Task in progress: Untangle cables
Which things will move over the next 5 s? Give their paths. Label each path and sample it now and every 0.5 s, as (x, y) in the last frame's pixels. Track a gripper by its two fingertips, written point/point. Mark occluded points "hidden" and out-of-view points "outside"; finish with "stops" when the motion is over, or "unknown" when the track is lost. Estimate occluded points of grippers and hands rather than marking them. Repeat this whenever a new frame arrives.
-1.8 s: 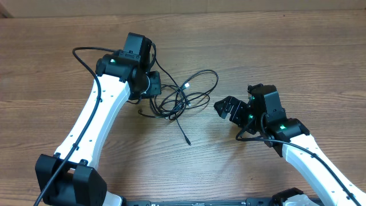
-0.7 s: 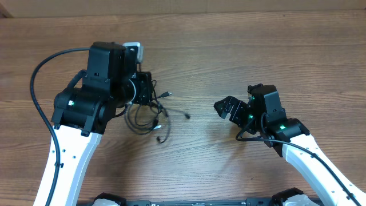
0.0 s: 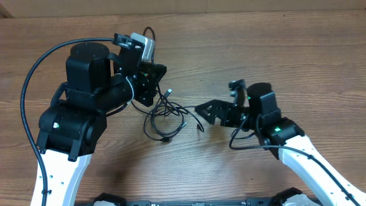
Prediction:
black cable with silver plug: (162, 98) (170, 80) (162, 77) (134, 77) (136, 71) (142, 72) (152, 76) (172, 64) (188, 71) (202, 72) (201, 81)
long black cable: (166, 118) (168, 116) (176, 102) (164, 110) (165, 111) (165, 111) (169, 109) (179, 111) (183, 117) (194, 115) (196, 112)
short thin black cable: (170, 117) (173, 114) (190, 101) (182, 108) (183, 107) (184, 106) (186, 102) (196, 103) (200, 111) (212, 109) (217, 108)
robot's left gripper: (166, 69)/(167, 69) (178, 55)/(178, 55) (154, 45)/(154, 45) (108, 38)/(108, 38) (94, 27)/(95, 27) (110, 35)/(110, 35) (131, 48)/(131, 48) (124, 55)/(124, 55) (158, 62)/(158, 62) stops
robot's right gripper: (195, 111)/(212, 112) (178, 124)/(200, 123) (212, 88)/(231, 100) (223, 87)/(243, 98) (179, 98)/(201, 95) (177, 78)/(193, 71) (191, 70)/(191, 70) (215, 54)/(215, 54) (237, 76)/(237, 76) (269, 69)/(269, 69) (255, 109)/(255, 109)

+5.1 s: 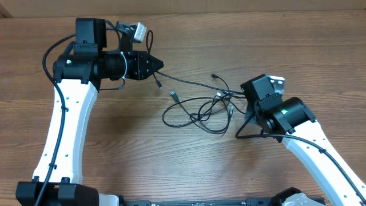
black cable with silver plug: (200, 85) (200, 83) (199, 83) (198, 83) (194, 79) (188, 73) (181, 67) (186, 72) (184, 72) (186, 72) (215, 59)
long black cable: (196, 112) (198, 113) (191, 114) (184, 115) (179, 115) (177, 115) stops
short thin black cable: (217, 108) (217, 109) (205, 110) (193, 112) (187, 112) stops
robot's left gripper: (162, 64)/(162, 64) (161, 65)/(161, 65) (167, 72)/(167, 72) (173, 77)/(173, 77) (177, 80)/(177, 80) (163, 73)/(163, 73) (163, 71)/(163, 71) (175, 78)/(175, 78) (179, 80)/(179, 80) (179, 79)/(179, 79) (163, 74)/(178, 87)
robot's right gripper: (265, 111)/(265, 111) (251, 99)/(251, 99) (221, 85)/(221, 85) (223, 41)/(223, 41) (219, 75)/(219, 75) (208, 53)/(208, 53) (189, 50)/(193, 46) (170, 50)/(180, 38) (164, 50)/(182, 29) (168, 44)/(171, 41) (202, 36)/(202, 36)

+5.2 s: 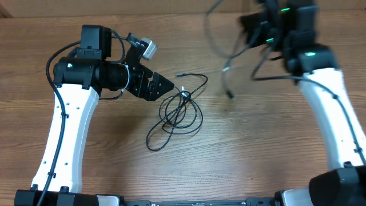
black cable with silver plug: (226, 54) (329, 94) (357, 138) (361, 139) (363, 130) hidden hidden hidden hidden hidden hidden
robot's left gripper: (153, 75)/(173, 86) (147, 75)/(169, 85) (147, 75)/(169, 84) (147, 74)/(169, 82) (147, 75)/(169, 82) (146, 78)/(169, 85) (150, 83)/(170, 90) (170, 107)/(189, 116) (170, 113)/(188, 120) (171, 112)/(187, 119) (164, 110)/(181, 118)
robot's right gripper: (243, 19)/(243, 19) outside outside outside (361, 66)/outside (249, 57)/(270, 70) (226, 64)/(249, 73) stops

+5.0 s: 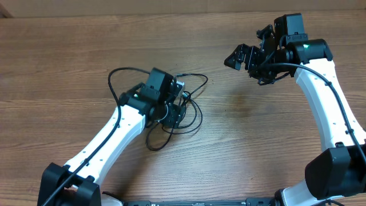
long black cable: (174, 114) (177, 113) (176, 109) (178, 107) (182, 103) (181, 96) (177, 101) (172, 106) (168, 109) stops
short thin black cable: (184, 112) (184, 112) (185, 110) (187, 110) (191, 107) (191, 101) (186, 104) (181, 108) (178, 110) stops
robot's left gripper: (164, 110)/(181, 118) (168, 124)/(168, 124) (168, 102)/(169, 102) (175, 100)/(175, 100) (179, 89)/(179, 89) (164, 85)/(164, 85) (160, 82)/(160, 82) (160, 89)/(160, 89) (158, 106)/(158, 106) (160, 113)/(160, 113) (158, 117)/(158, 117)

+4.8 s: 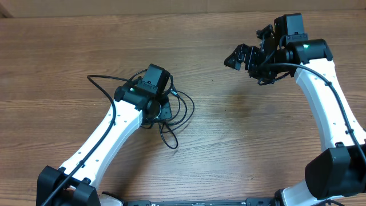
long black cable: (166, 111) (166, 110) (166, 109) (166, 108) (167, 106) (170, 98) (168, 93) (157, 90) (161, 88) (168, 78) (163, 71)
short thin black cable: (178, 110) (178, 110) (178, 110) (179, 110) (179, 108) (183, 105) (174, 104) (169, 104) (177, 102) (208, 89) (236, 89)
robot's left gripper: (159, 115)/(159, 115) (160, 109)/(160, 109) (159, 105)/(159, 105) (158, 102)/(158, 102) (158, 96)/(158, 96) (163, 88)/(163, 88) (164, 77)/(165, 77) (149, 72)/(149, 72) (150, 70)/(150, 70) (131, 72)/(132, 72) (76, 68)/(76, 67)
robot's right gripper: (227, 64)/(249, 73) (226, 62)/(249, 72) (223, 83)/(243, 94) (229, 104)/(253, 112) (240, 111)/(268, 125) (192, 107)/(207, 116) (192, 121)/(193, 122) (184, 115)/(196, 122) (185, 116)/(185, 116) (247, 87)/(247, 87) (281, 89)/(281, 89)

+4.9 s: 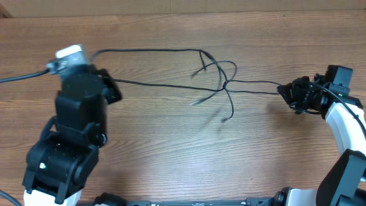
long black cable: (166, 70) (150, 77) (125, 80) (79, 75) (105, 91) (130, 106) (150, 119) (151, 119) (152, 119) (155, 117) (157, 116)
short thin black cable: (236, 88) (238, 95) (241, 103) (244, 107) (242, 109) (241, 110) (239, 111) (240, 113) (239, 114) (237, 114) (238, 97)
robot's left gripper: (89, 67)/(89, 67) (44, 62)/(44, 62) (28, 33)/(28, 33) (17, 20)/(18, 20) (103, 35)/(103, 35) (116, 62)/(118, 60) (108, 71)/(126, 61) stops
robot's right gripper: (280, 89)/(280, 89) (285, 92)/(285, 92) (284, 99)/(284, 99) (289, 106)/(289, 107) (252, 103)/(252, 103) (245, 106)/(254, 111) (254, 94)/(279, 108) (230, 91)/(256, 100) (216, 119)/(236, 120) (216, 123)/(226, 123) (220, 126)/(220, 126)

